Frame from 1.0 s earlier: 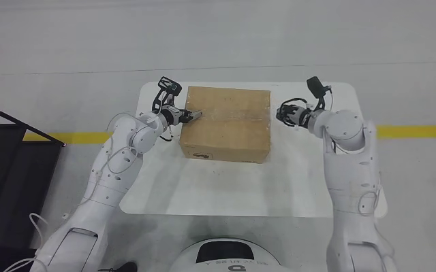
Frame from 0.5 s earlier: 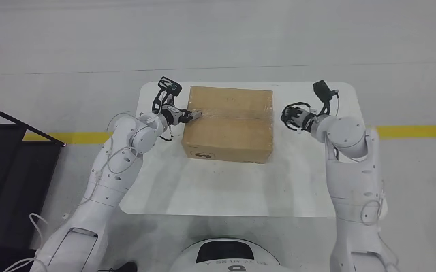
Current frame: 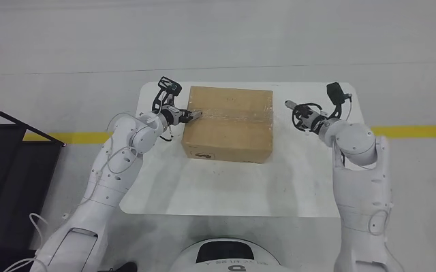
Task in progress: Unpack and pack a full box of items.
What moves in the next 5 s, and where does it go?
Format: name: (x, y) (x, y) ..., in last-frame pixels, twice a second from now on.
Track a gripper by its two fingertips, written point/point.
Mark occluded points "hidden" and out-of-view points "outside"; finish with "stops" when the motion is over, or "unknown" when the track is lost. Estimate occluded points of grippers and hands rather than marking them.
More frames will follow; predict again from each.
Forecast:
robot's right gripper: (286, 100)/(302, 119) (297, 80)/(308, 103) (259, 78)/(259, 98) (200, 106)/(213, 117) (200, 107)/(200, 108) (203, 112)/(204, 112) (216, 110)/(216, 110) (227, 110)/(227, 110) (212, 113)/(212, 113) (219, 112)/(219, 112) (235, 114)/(235, 114)

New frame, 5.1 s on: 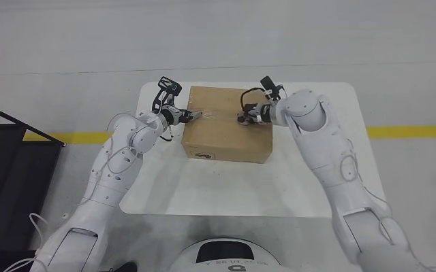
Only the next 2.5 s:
robot's left gripper: (172, 99)/(202, 115) (172, 99)/(202, 115) (172, 99)/(202, 115) (169, 93)/(200, 108) (129, 84)/(162, 88) (129, 84)/(162, 87)
robot's right gripper: (238, 114)/(238, 114) (252, 113)/(252, 114) (267, 112)/(267, 113) (293, 104)/(293, 104) (318, 77)/(309, 107) (319, 76)/(309, 109)

